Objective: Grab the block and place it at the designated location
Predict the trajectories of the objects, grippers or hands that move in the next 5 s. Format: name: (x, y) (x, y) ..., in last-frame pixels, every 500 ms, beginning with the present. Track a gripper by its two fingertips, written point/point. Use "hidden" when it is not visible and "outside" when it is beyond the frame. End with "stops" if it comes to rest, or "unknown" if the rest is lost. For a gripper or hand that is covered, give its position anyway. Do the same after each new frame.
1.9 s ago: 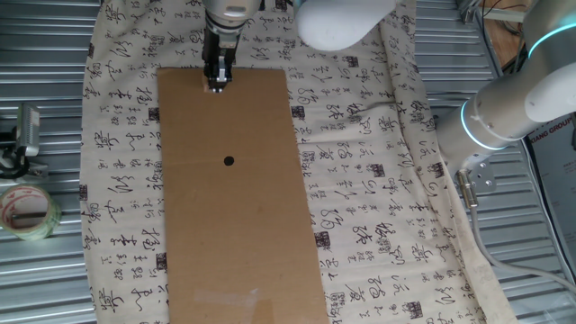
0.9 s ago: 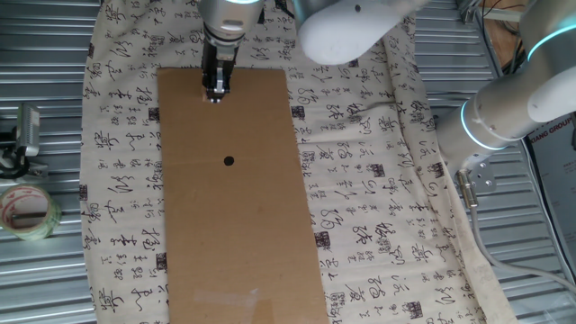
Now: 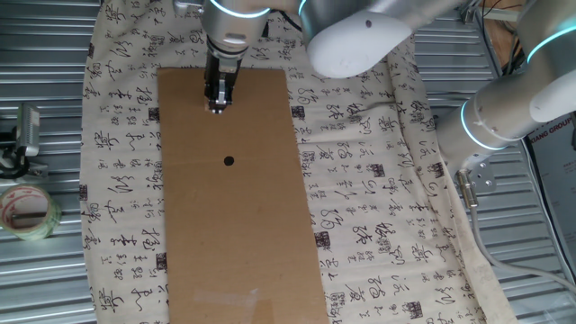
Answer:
small wooden block: (212, 102) (215, 107) (219, 115) (222, 120) (225, 127) (227, 134) stops
gripper: (213, 107)/(212, 96) (215, 112)/(215, 102) (219, 120)/(219, 109) (224, 125)/(224, 114) (226, 131)/(226, 120) (226, 139)/(226, 127) stops

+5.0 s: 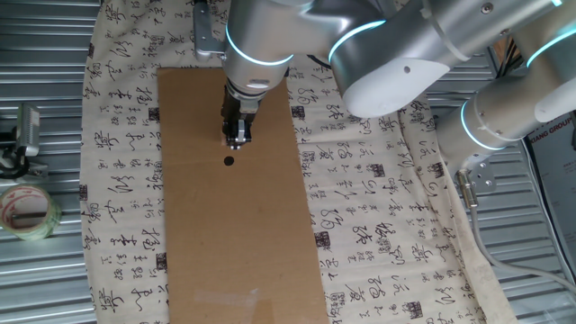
small wooden block: (229, 136) (229, 136) (230, 136) (229, 137) (229, 137) (229, 137) (229, 138) (229, 141) (229, 145) (229, 149) (229, 152)
gripper: (229, 141)/(228, 130) (229, 141)/(228, 130) (230, 141)/(229, 130) (230, 141)/(228, 130) (230, 141)/(228, 130) (230, 141)/(228, 130) (229, 142)/(229, 131) (229, 146)/(228, 135) (229, 149)/(229, 137) (229, 152)/(228, 141) (229, 157)/(229, 145)

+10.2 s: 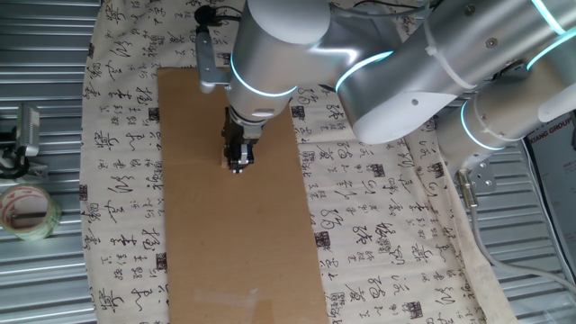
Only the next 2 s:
gripper: (230, 163)/(229, 148) (231, 164)/(228, 147) (230, 164)/(228, 147) (235, 163)/(232, 137) (244, 153)/(240, 127)

